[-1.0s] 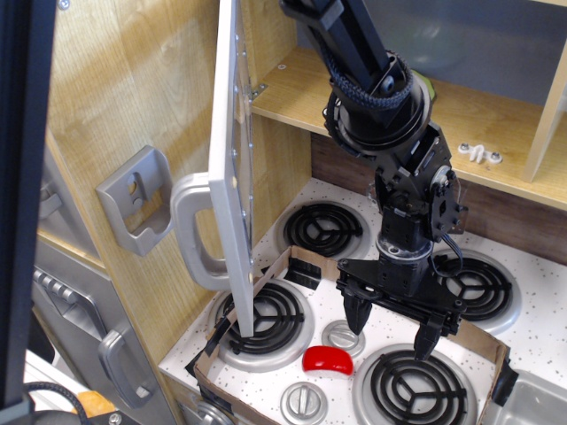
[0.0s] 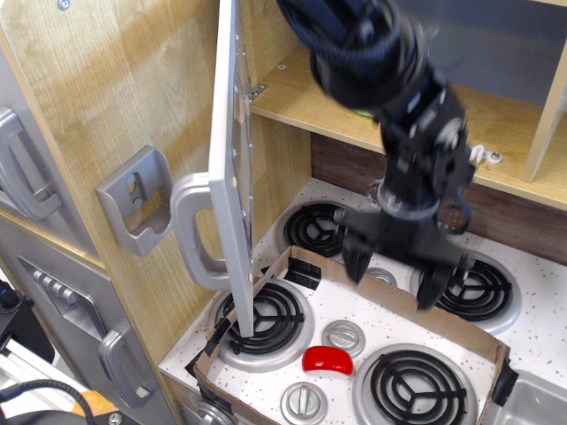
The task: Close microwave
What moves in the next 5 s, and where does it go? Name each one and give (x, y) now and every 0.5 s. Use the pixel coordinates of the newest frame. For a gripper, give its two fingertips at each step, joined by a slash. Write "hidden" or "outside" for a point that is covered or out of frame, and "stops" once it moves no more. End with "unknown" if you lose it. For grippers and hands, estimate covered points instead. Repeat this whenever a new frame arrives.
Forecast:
grey microwave door: (231, 146) (231, 146) (231, 146) (231, 146) (231, 146) (233, 146) (244, 145) (294, 133) (345, 114) (376, 91) (388, 81)
black robot gripper: (354, 281)/(423, 308) (328, 196)/(394, 233) (275, 119)/(334, 167) (196, 36)/(250, 88) (125, 48)/(168, 99) (126, 110)/(167, 149) (178, 157)/(215, 175) (251, 169)/(289, 186) (308, 153)/(350, 180) (353, 139)/(394, 166) (378, 124)/(420, 151)

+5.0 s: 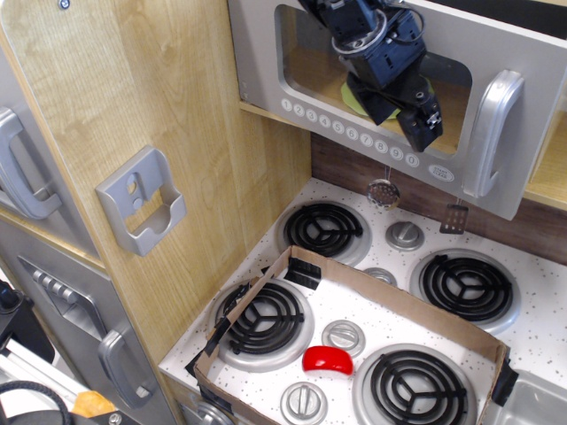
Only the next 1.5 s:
grey microwave door: (388, 81) (393, 71) (396, 65) (396, 65)
black robot gripper: (378, 124)/(420, 151) (399, 109)/(442, 136) (412, 101)/(455, 127) (414, 100)/(457, 127)

